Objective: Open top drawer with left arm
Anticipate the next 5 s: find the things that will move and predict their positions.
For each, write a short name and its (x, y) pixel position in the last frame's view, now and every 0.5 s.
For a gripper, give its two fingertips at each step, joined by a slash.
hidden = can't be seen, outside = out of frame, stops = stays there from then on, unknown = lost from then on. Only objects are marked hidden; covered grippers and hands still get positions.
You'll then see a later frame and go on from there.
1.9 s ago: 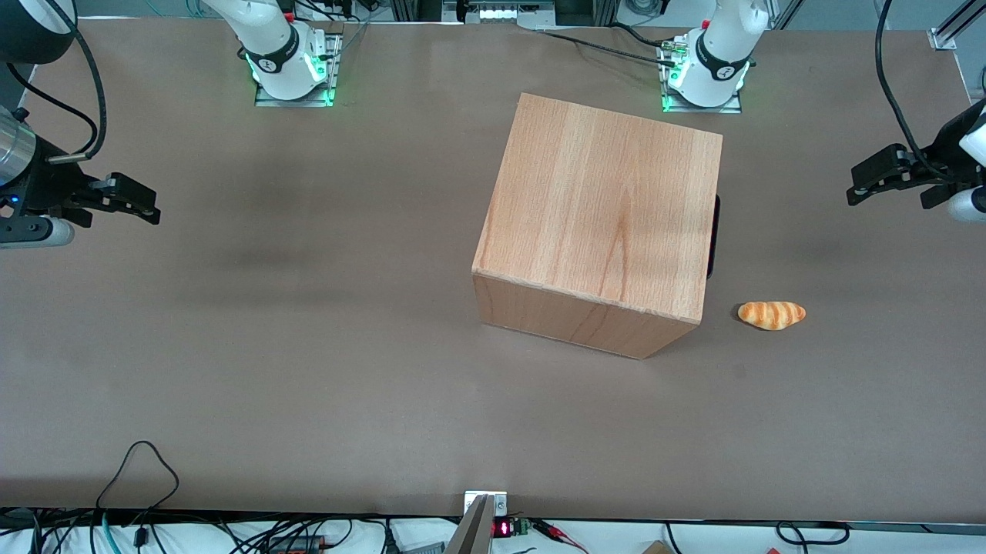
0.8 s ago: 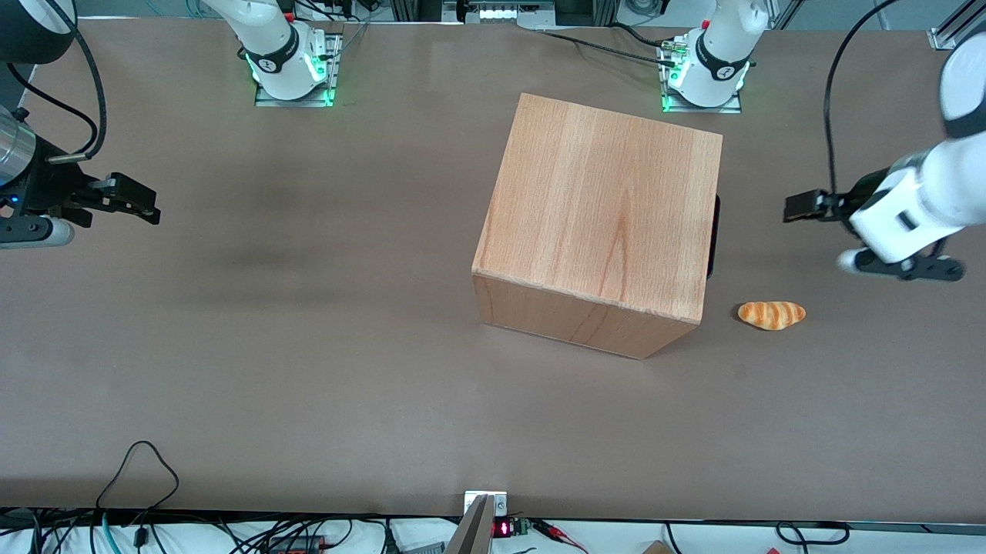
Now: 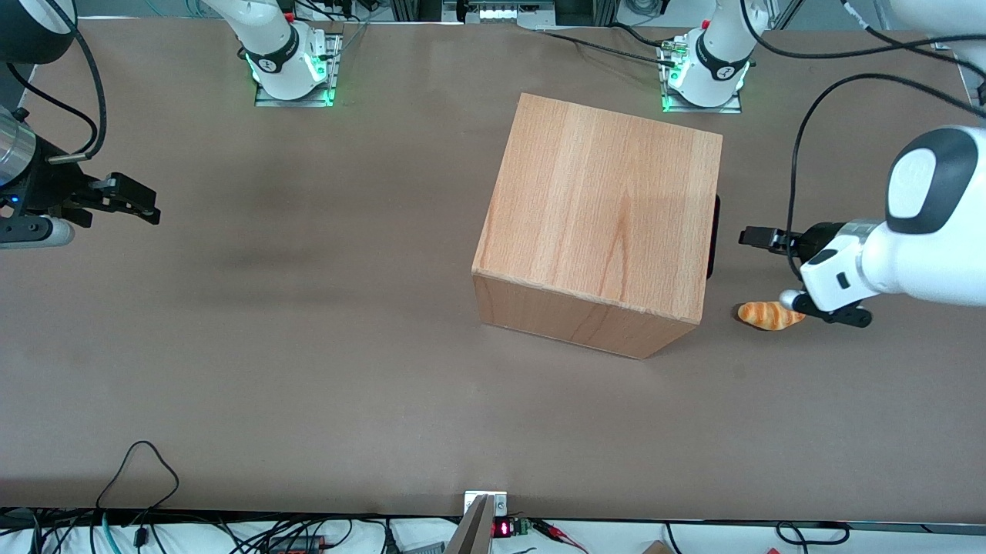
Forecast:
gripper: (744, 237)/(789, 249) (727, 245)/(765, 257) (718, 236)/(754, 249) (712, 230)/(746, 244) (711, 229)/(745, 244) (708, 234)/(744, 249) (709, 236)/(743, 252) (707, 237)/(742, 254) (702, 246)/(736, 263) (703, 248)/(738, 267) (713, 255)/(750, 273)

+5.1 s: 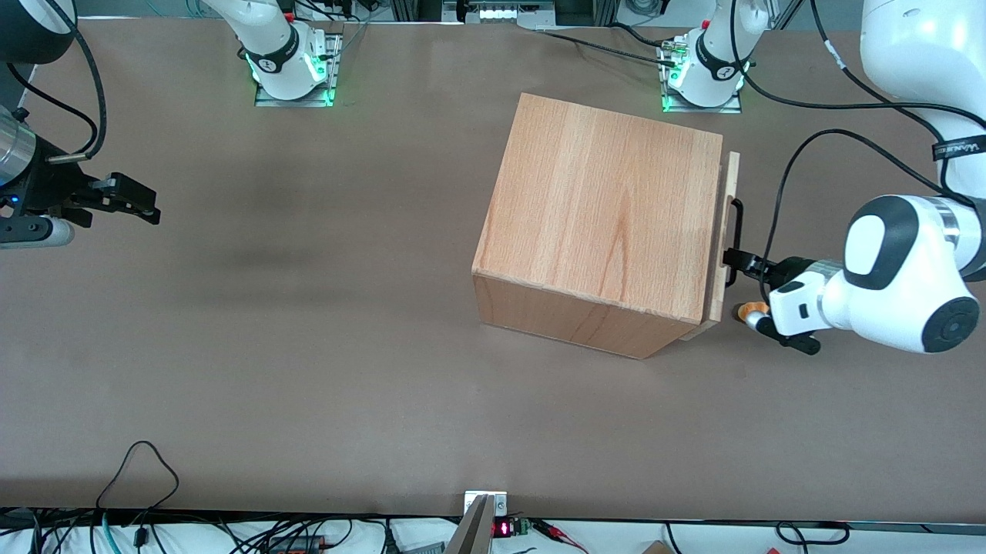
wooden top drawer with black handle: (642, 228) (676, 234) (696, 239) (715, 243) (730, 246) (745, 249) (756, 251) stops
gripper: (722, 257)/(759, 275) (755, 266)/(792, 280) (775, 271)/(813, 283) (793, 275)/(832, 286) (814, 279)/(853, 288) (828, 283)/(866, 290) (835, 284)/(874, 291) stops

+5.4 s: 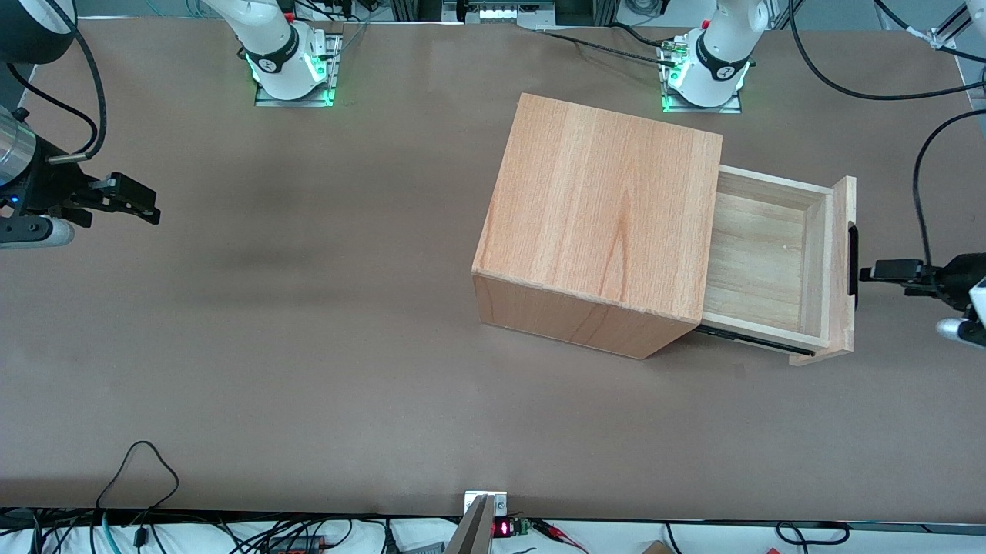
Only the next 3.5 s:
gripper: (861, 276)/(903, 289) (889, 242)/(938, 256) (846, 196)/(908, 205) (842, 178)/(907, 184) (829, 170)/(893, 174) (821, 188)/(883, 191) (820, 190)/(881, 193) unknown

